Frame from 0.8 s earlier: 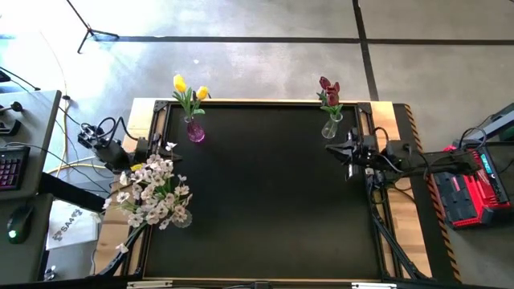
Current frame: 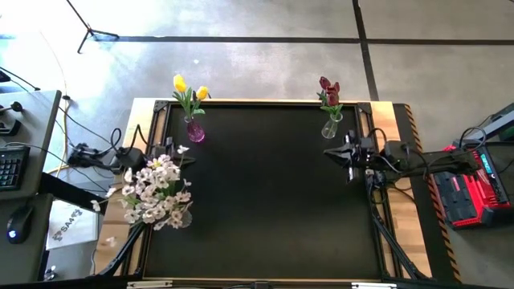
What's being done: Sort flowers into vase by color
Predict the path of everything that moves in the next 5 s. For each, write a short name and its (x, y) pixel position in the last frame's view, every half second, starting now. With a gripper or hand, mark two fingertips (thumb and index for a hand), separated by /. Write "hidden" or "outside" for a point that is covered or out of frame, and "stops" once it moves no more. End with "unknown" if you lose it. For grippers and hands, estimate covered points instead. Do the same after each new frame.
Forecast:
right gripper: (324, 151)/(324, 153) (321, 153)/(321, 154) (319, 153)/(319, 154) (321, 153)/(321, 155) (323, 154)/(323, 155) (324, 155)/(324, 156) (324, 158)/(324, 160) (324, 160)/(324, 162) stops

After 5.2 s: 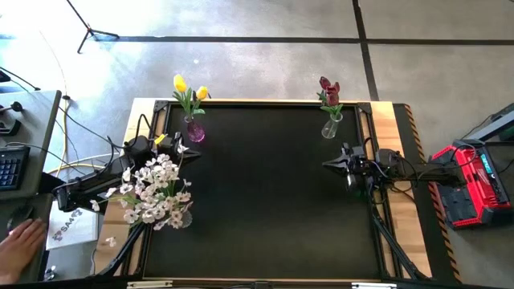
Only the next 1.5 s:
human hand: (7, 238)/(30, 220) (5, 235)/(24, 217) (2, 233)/(19, 213) (1, 232)/(16, 211)

